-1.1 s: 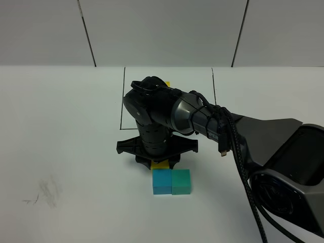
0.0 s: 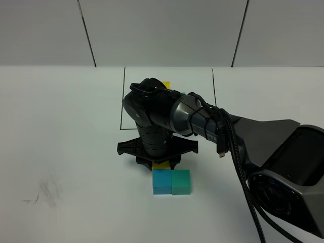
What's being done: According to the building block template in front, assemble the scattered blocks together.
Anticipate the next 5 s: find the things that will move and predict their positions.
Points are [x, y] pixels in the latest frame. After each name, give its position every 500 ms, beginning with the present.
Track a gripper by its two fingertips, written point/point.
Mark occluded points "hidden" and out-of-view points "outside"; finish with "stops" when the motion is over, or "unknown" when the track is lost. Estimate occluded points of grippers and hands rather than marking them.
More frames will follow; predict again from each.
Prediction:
black robot gripper: [151, 170]/[172, 169] [151, 170]/[173, 169] [151, 170]/[173, 169] [152, 170]/[173, 169] [152, 171]/[174, 169] [153, 172]/[176, 169] [150, 159]/[183, 153] [177, 103]/[215, 95] outside outside outside

